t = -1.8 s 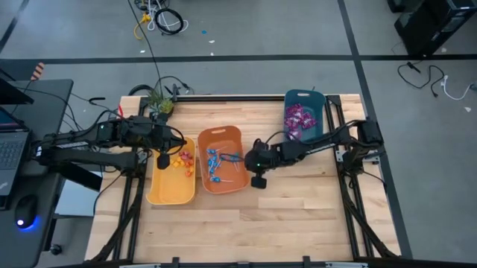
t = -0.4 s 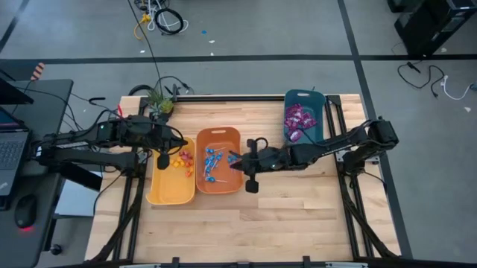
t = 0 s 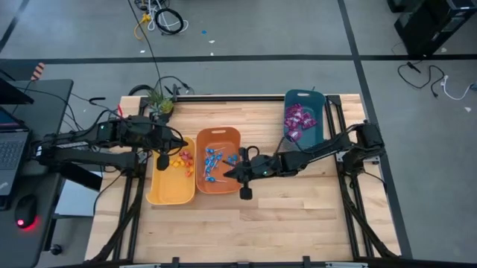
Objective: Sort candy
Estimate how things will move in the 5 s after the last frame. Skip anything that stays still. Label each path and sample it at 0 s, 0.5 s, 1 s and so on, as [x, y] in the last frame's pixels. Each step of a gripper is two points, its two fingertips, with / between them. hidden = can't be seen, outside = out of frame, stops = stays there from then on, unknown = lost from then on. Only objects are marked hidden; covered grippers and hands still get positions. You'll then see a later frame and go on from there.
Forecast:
robot's right gripper: [224, 175]/[224, 175] [225, 173]/[225, 173] [227, 174]/[227, 174] [227, 180]/[227, 180] [231, 185]/[231, 185] [231, 185]/[231, 185] [230, 187]/[230, 187] [229, 188]/[229, 188] [226, 194]/[226, 194] [225, 199]/[225, 199] [224, 199]/[224, 199]

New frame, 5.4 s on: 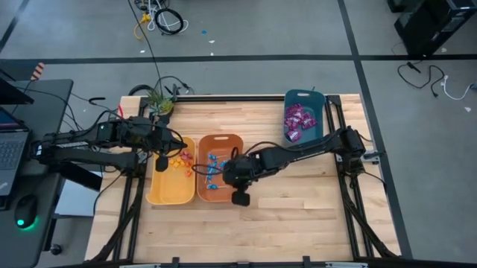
teal tray: [304, 121] [304, 121] [304, 121] [304, 121] [304, 121] [304, 121] [304, 121] [303, 121] [298, 126] [288, 135] [281, 144]
robot's right gripper: [231, 187]/[231, 187] [246, 170]/[246, 170] [245, 169]/[245, 169] [241, 169]/[241, 169] [259, 162]/[259, 162] [284, 128]/[284, 128] [287, 122]/[287, 122] [284, 136]/[284, 136] [275, 144]/[275, 144] [265, 155]/[265, 155] [260, 168]/[260, 168]

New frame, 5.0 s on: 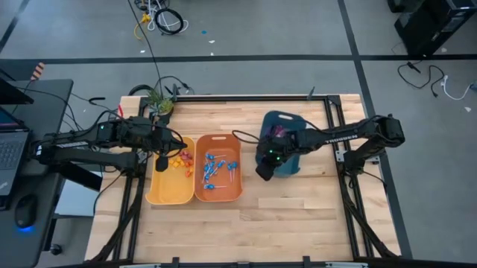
teal tray: [281, 144] [278, 153] [278, 160] [278, 161] [278, 161] [276, 161] [272, 160] [268, 160] [264, 160] stops
robot's right gripper: [260, 168]/[260, 168] [263, 182]/[263, 182] [266, 192]/[266, 192] [267, 188]/[267, 188] [269, 174]/[269, 174] [291, 156]/[291, 156] [306, 163]/[306, 163] [289, 165]/[289, 165] [283, 160]/[283, 160] [283, 164]/[283, 164] [285, 166]/[285, 166]

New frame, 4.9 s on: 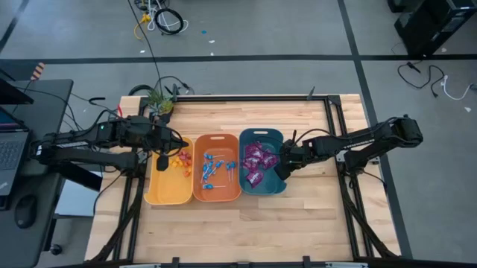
robot's left gripper: [188, 144]/[188, 144] [187, 146]/[187, 146] [178, 150]/[178, 150] [179, 149]/[179, 149] [183, 144]/[183, 144] stops
robot's right gripper: [284, 166]/[284, 166] [293, 160]/[293, 160] [284, 146]/[284, 146] [285, 120]/[285, 120] [265, 117]/[265, 117] [261, 121]/[261, 121] [260, 128]/[260, 128] [266, 123]/[266, 123] [292, 142]/[292, 142] [290, 165]/[290, 165] [284, 173]/[284, 173]

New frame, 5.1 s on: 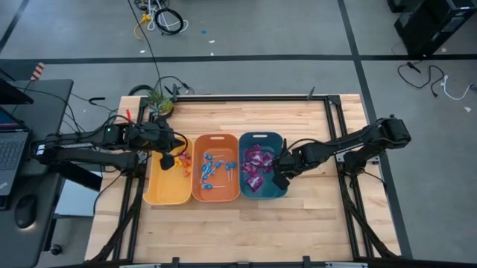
robot's left gripper: [184, 143]/[184, 143] [184, 145]/[184, 145] [183, 145]/[183, 145] [183, 146]/[183, 147] [176, 156]/[176, 156] [174, 164]/[174, 164] [177, 163]/[177, 163] [181, 166]/[181, 166] stops
robot's right gripper: [284, 173]/[284, 173] [293, 166]/[293, 166] [280, 170]/[280, 170] [285, 169]/[285, 169] [280, 179]/[280, 179] [286, 186]/[286, 186] [287, 185]/[287, 185] [286, 184]/[286, 184] [289, 182]/[289, 182] [293, 188]/[293, 188] [283, 189]/[283, 189]

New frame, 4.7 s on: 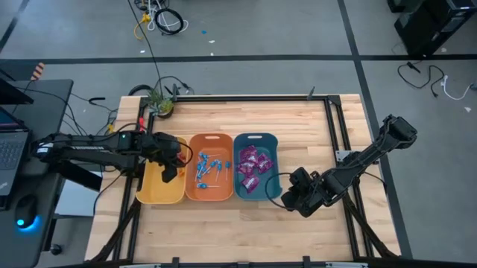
robot's left gripper: [185, 166]/[185, 166] [185, 167]/[185, 167] [184, 167]/[184, 167] [185, 166]/[185, 166] [184, 165]/[184, 165] [185, 164]/[185, 164] [184, 164]/[184, 164] [183, 161]/[183, 161] [189, 155]/[189, 155] [178, 153]/[178, 153] [176, 161]/[176, 161]
robot's right gripper: [290, 190]/[290, 190] [278, 190]/[278, 190] [284, 184]/[284, 184] [286, 157]/[286, 157] [277, 145]/[277, 145] [276, 141]/[276, 141] [285, 142]/[285, 142] [278, 142]/[278, 142] [265, 151]/[265, 151] [264, 161]/[264, 161] [260, 157]/[260, 157]

